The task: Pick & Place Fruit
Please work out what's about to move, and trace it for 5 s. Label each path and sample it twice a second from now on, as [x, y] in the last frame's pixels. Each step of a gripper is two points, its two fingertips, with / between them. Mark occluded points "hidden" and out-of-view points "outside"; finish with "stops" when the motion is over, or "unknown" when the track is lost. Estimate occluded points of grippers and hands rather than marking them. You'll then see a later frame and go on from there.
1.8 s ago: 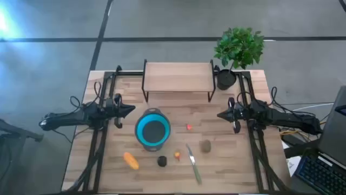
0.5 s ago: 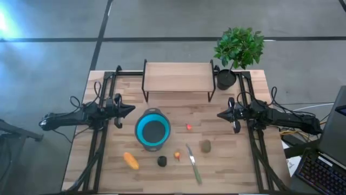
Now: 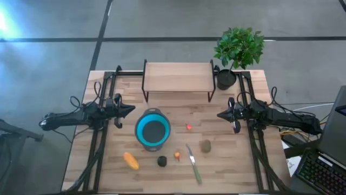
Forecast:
robot's right gripper: [217, 116]/[217, 116] [217, 116]/[217, 115] [217, 114]/[217, 114] [220, 107]/[220, 107] [222, 102]/[222, 102] [214, 110]/[214, 110] [210, 121]/[210, 121] [211, 130]/[211, 130] [213, 134]/[213, 134] [212, 142]/[212, 141] [209, 144]/[214, 139]

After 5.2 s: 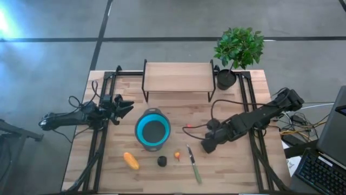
robot's left gripper: [136, 104]/[135, 108] [136, 104]/[135, 108] [136, 104]/[135, 108] [136, 107]/[136, 110] [135, 108]/[138, 111] [137, 111]/[141, 114] [138, 114]/[142, 117] [138, 115]/[142, 118] [138, 117]/[142, 119] [139, 120]/[142, 122] [141, 120]/[142, 121]
robot's right gripper: [208, 144]/[216, 139] [202, 148]/[212, 144] [199, 147]/[206, 143] [195, 142]/[200, 138] [200, 128]/[204, 125] [206, 121]/[209, 116] [212, 120]/[216, 115] [213, 120]/[216, 115] [214, 120]/[215, 116] stops

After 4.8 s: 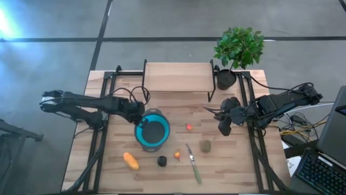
blue and gray colander: [152, 131] [161, 124] [166, 114] [163, 93] [162, 78] [165, 75] stops
robot's left gripper: [141, 121]/[141, 121] [147, 116]/[148, 117] [153, 104]/[153, 105] [146, 81]/[146, 81] [148, 74]/[148, 74] [150, 71]/[151, 71] [148, 71]/[149, 71] [150, 71]/[151, 71] [149, 70]/[152, 69] [148, 63]/[152, 63] [148, 66]/[152, 67]

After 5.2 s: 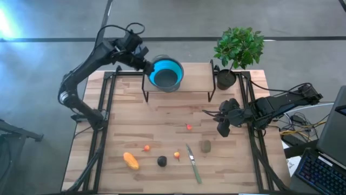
robot's left gripper: [150, 69]/[153, 71] [153, 85]/[156, 89] [157, 105]/[159, 110] [158, 118]/[160, 123] [160, 122]/[162, 127] [160, 123]/[162, 128] [158, 125]/[159, 131] [157, 128]/[158, 133] stops
robot's right gripper: [213, 119]/[215, 117] [214, 119]/[214, 117] [213, 119]/[215, 117] [207, 123]/[209, 119] [200, 129]/[201, 122] [194, 132]/[196, 124] [190, 134]/[193, 125] [186, 133]/[189, 125] [187, 129]/[192, 121] [187, 130]/[190, 124] [188, 128]/[189, 126]

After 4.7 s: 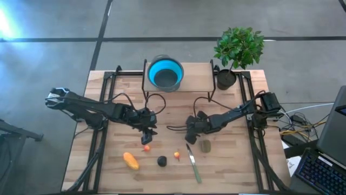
red cherry: hidden hidden hidden hidden [167, 125] [167, 114] [169, 97] [170, 80] [171, 74] [173, 76] [170, 77]
robot's left gripper: [156, 128]/[157, 133] [156, 128]/[157, 133] [155, 130]/[156, 135] [155, 127]/[154, 133] [147, 124]/[147, 128] [144, 124]/[144, 128] stops
robot's right gripper: [187, 129]/[190, 125] [188, 129]/[189, 126] [186, 132]/[187, 130] [179, 134]/[180, 132] [168, 130]/[169, 128] [162, 116]/[163, 113] [164, 87]/[165, 85] [168, 75]/[170, 73] [170, 78]/[172, 76] stops

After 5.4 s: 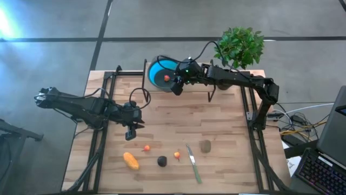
robot's left gripper: [144, 123]/[144, 127] [143, 122]/[145, 129] [144, 128]/[146, 136] [146, 137]/[146, 145] [145, 139]/[146, 148] [148, 142]/[149, 150] [148, 142]/[149, 150] [146, 143]/[148, 150] [146, 143]/[148, 149] [147, 145]/[147, 148] [149, 145]/[150, 148]
robot's right gripper: [171, 80]/[175, 75] [177, 77]/[181, 71] [189, 76]/[192, 72] [196, 79]/[198, 77] [198, 85]/[198, 84] [197, 86]/[198, 85] [197, 87]/[198, 85] [197, 87]/[199, 84] [196, 88]/[199, 84] [196, 90]/[198, 85] [195, 99]/[196, 95]

